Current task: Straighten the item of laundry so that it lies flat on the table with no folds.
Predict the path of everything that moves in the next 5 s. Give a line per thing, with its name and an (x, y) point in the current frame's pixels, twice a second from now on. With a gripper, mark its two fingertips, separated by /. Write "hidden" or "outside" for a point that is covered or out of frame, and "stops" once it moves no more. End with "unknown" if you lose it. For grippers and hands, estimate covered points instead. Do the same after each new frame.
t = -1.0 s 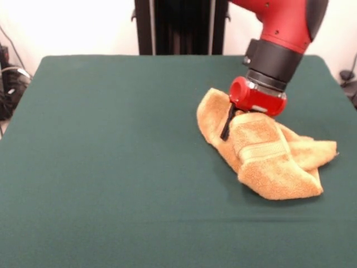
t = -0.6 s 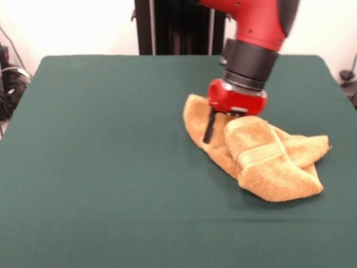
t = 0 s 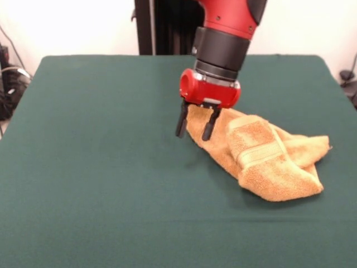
robot gripper: (178, 136)/(205, 140) (190, 136)/(216, 139) (198, 135)/(223, 138) (209, 130)/(234, 134) (232, 120)/(258, 123) (260, 110)/(285, 111) (279, 105)/(302, 108) (272, 111)/(294, 115) (256, 121)/(276, 125) (253, 139)/(270, 142) (253, 149)/(269, 151)

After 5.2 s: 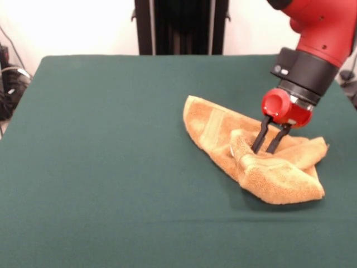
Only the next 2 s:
orange towel: (257, 154) (245, 161) (210, 178) (149, 201) (51, 222)
robot gripper: (253, 152)/(268, 154) (241, 159)/(256, 161) (205, 173)/(222, 177) (142, 195)/(165, 199) (48, 214)/(61, 215)

